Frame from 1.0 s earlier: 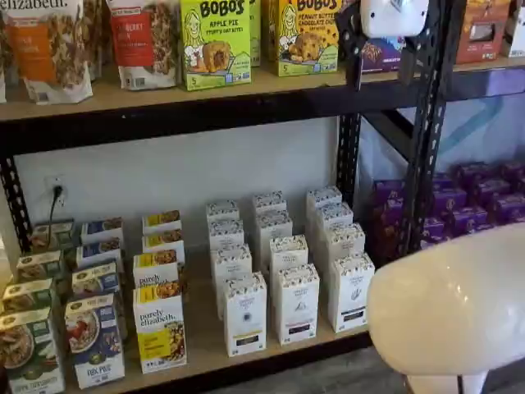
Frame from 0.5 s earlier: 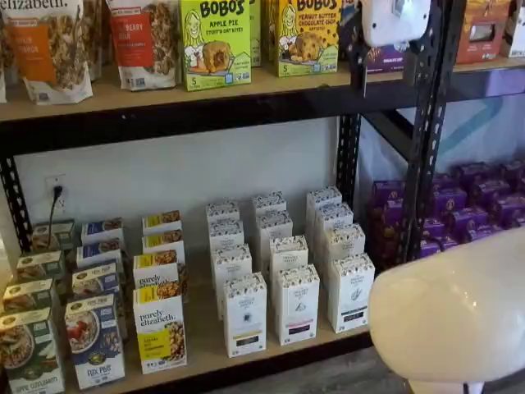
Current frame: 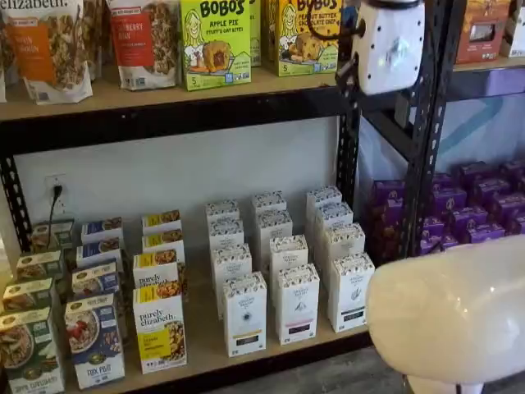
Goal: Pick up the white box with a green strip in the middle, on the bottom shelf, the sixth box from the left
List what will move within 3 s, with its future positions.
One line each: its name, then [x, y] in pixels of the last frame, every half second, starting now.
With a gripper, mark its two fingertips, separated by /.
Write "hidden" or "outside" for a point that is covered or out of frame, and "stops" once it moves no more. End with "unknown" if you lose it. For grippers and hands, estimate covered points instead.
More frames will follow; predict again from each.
black two-finger gripper: [354, 137]/[401, 128] [349, 170]/[395, 162] [346, 201]/[388, 194] [343, 233]/[381, 226] [342, 259]/[375, 253] [343, 266]/[376, 260] [344, 274]/[376, 267]

